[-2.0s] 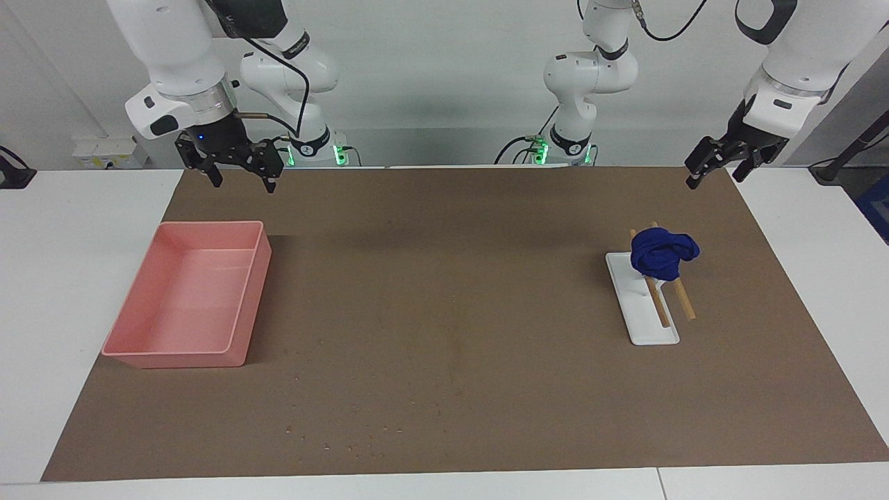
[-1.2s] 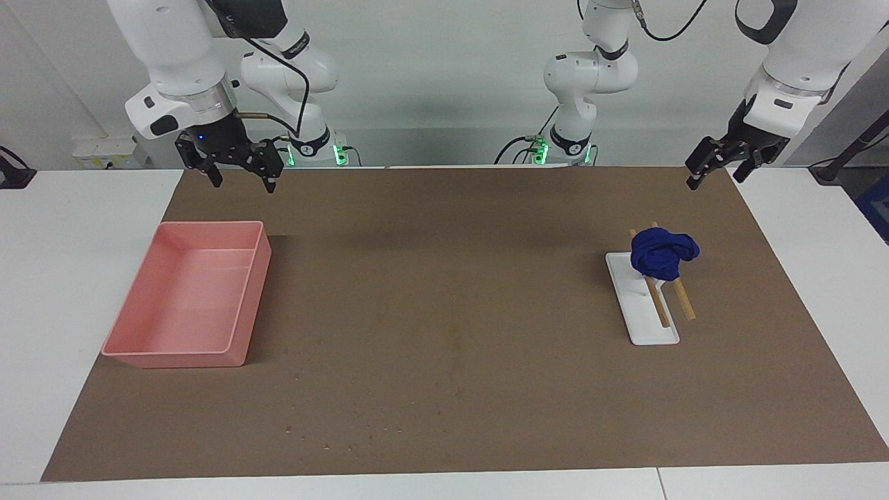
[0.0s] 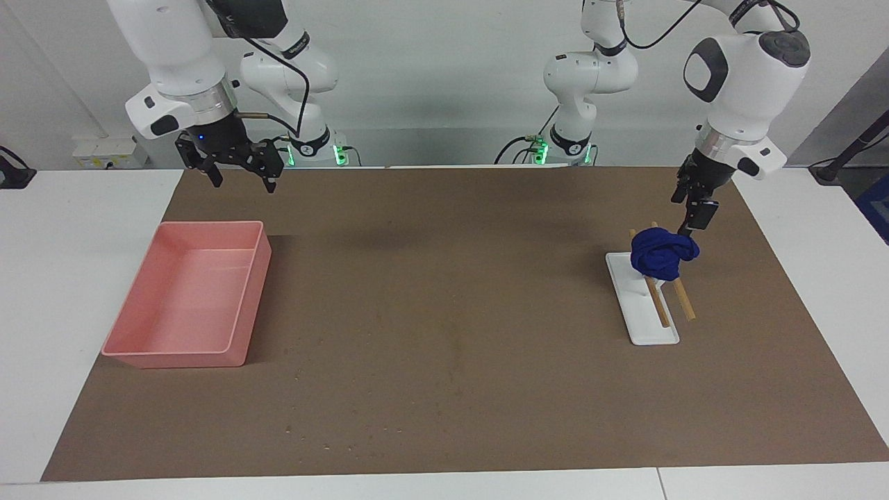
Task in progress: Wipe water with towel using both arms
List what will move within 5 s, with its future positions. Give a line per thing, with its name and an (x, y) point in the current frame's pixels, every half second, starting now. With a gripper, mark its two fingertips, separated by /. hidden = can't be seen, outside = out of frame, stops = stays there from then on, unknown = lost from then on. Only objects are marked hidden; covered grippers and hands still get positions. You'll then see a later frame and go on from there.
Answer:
blue towel: (663, 253) (663, 253) (661, 254) (660, 254) (656, 250) (652, 251) (621, 253) (550, 258) (501, 254) (485, 228) (471, 201)
robot's left gripper: (686, 232)/(678, 201) (676, 255)/(665, 225) (676, 274)/(662, 245) (673, 273)/(662, 250) (664, 261)/(663, 261) (654, 237)/(654, 237) (617, 221)/(617, 221) (579, 200)/(579, 200) (526, 166)/(526, 166) (495, 130)/(495, 130) (461, 92)/(461, 92)
robot's right gripper: (221, 184)/(270, 189) (220, 184)/(270, 189) (221, 184)/(270, 189) (222, 184)/(271, 189) (222, 183)/(272, 189) (236, 182)/(282, 188) (290, 174)/(326, 184) (319, 167)/(350, 179) (357, 165)/(376, 181) (403, 181)/(419, 204) (432, 213)/(446, 243)

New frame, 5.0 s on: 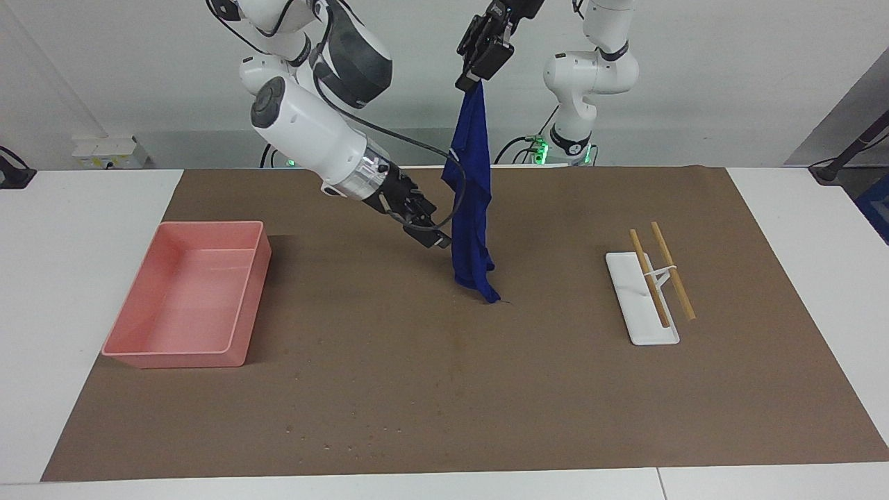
blue towel: (471, 201) (467, 180) (468, 164) (466, 153) (458, 165) (448, 185) (433, 230) (406, 296) (408, 367) (423, 394) (435, 390)
robot's left gripper: (461, 93)/(461, 93) (459, 60)/(459, 60) (448, 50)/(448, 50) (448, 49)/(448, 49) (453, 52)/(453, 52) (479, 54)/(479, 54) (499, 57)/(487, 46) (542, 71)/(525, 57) (603, 97)/(600, 83) (648, 126)/(670, 116) (657, 160)/(695, 152)
robot's right gripper: (432, 213)/(445, 243) (457, 197)/(472, 229) (472, 180)/(490, 210) (474, 179)/(482, 188) (462, 187)/(463, 188) (442, 193)/(443, 194) (438, 206)/(439, 207) (405, 256)/(406, 256) (413, 358)/(414, 359) (462, 375)/(463, 375) (462, 353)/(463, 353)

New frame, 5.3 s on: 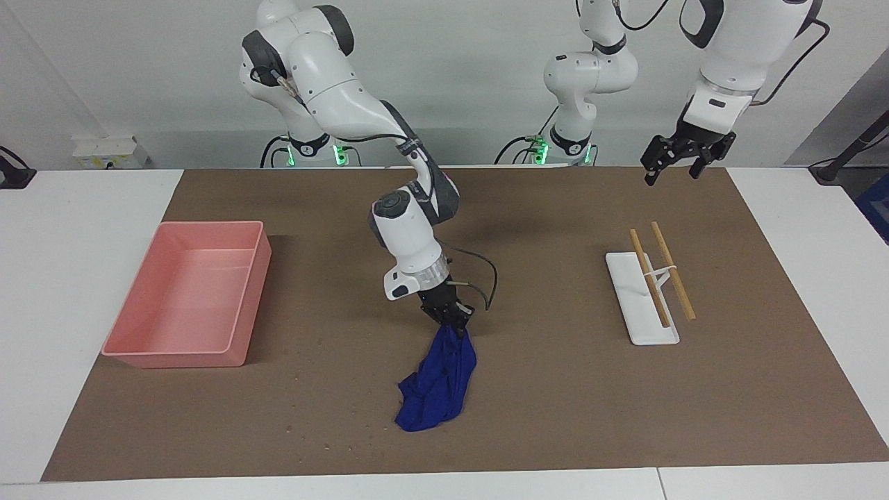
blue towel: (439, 381) (440, 343) (447, 273) (448, 264) (400, 290) (340, 310) (265, 265) (186, 215) (162, 229) (212, 283) (218, 293)
robot's left gripper: (654, 186)/(695, 178) (668, 203)/(710, 195) (668, 213)/(711, 206) stops
robot's right gripper: (458, 332)/(459, 333) (445, 270)/(446, 271) (454, 228)/(455, 228) (441, 229)/(442, 229) (353, 284)/(354, 284) (291, 294)/(293, 295) (220, 224)/(221, 225) (125, 168)/(127, 168) (144, 211)/(146, 211) (187, 262)/(189, 263) (185, 257)/(215, 265)

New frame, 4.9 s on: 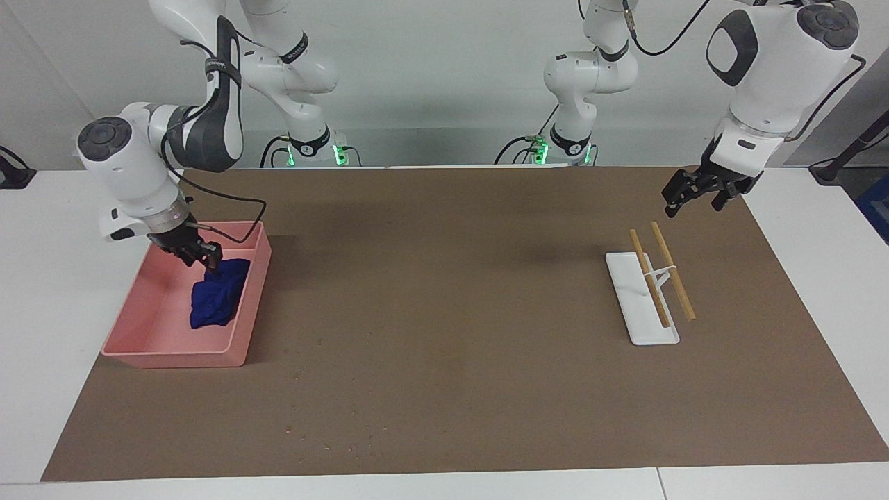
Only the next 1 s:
robot's right gripper: (193, 264)/(212, 270) (197, 230)/(242, 239) (172, 185)/(218, 194)

